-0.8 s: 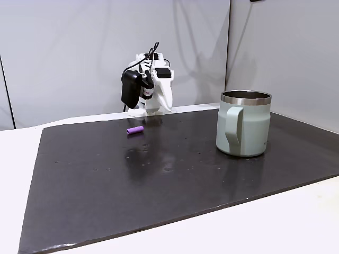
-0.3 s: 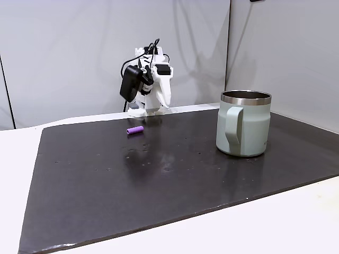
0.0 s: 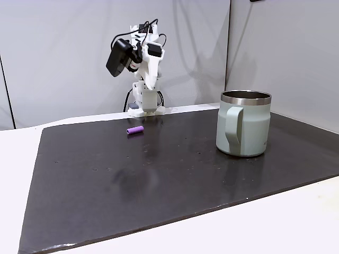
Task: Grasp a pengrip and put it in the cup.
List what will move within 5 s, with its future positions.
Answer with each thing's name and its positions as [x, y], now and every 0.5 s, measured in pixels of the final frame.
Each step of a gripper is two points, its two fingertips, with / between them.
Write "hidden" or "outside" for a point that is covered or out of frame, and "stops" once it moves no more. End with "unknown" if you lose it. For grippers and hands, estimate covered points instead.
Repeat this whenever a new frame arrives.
purple pen grip: [135, 130] [135, 130] [135, 130] [135, 130] [135, 130] [137, 126] [140, 121] [165, 91] [196, 70] [220, 61] hidden
white robot gripper: [150, 89]/[153, 89] [127, 80]/[132, 77] [124, 103]/[133, 104] [127, 115]/[137, 117] [130, 127]/[140, 131] [134, 125]/[141, 128] [137, 120]/[141, 122] [162, 90]/[166, 93] [193, 69]/[197, 71] [219, 62]/[225, 61] [230, 68]/[245, 60]

